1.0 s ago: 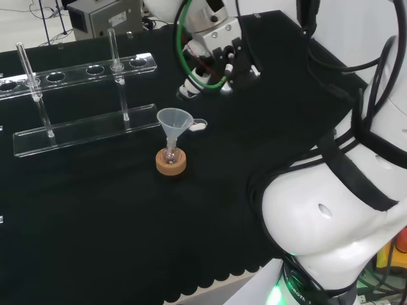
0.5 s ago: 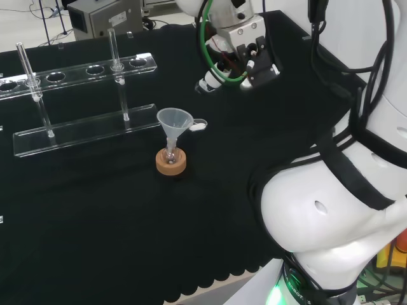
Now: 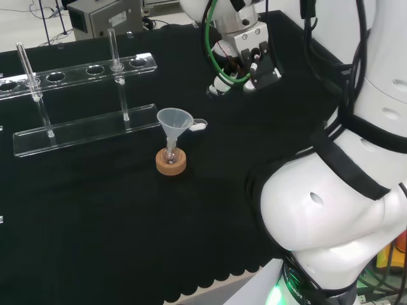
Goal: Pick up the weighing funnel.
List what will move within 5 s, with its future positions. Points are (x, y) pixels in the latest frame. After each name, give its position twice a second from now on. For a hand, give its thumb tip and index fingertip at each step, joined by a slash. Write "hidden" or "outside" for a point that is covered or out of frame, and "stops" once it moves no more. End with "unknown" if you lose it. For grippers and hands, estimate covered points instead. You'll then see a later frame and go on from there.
five-fingered robot hand: (212, 93)/(248, 90) (211, 102)/(243, 97) (206, 109)/(235, 104) (201, 117)/(228, 111) (196, 125)/(220, 119) (196, 129)/(220, 123) (195, 132)/(219, 126) (195, 134)/(219, 129) stops

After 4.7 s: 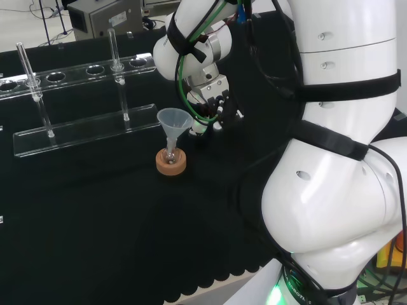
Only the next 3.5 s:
small glass weighing funnel: (193, 126) (193, 126) (193, 126) (193, 123) (195, 117) (201, 102) (209, 91) (216, 85)
five-fingered robot hand: (193, 135)/(217, 129) (195, 136)/(218, 129) (194, 135)/(217, 130) (196, 131)/(216, 126) (199, 124)/(217, 119) (207, 110)/(226, 104) (216, 99)/(236, 92) (223, 93)/(244, 85)

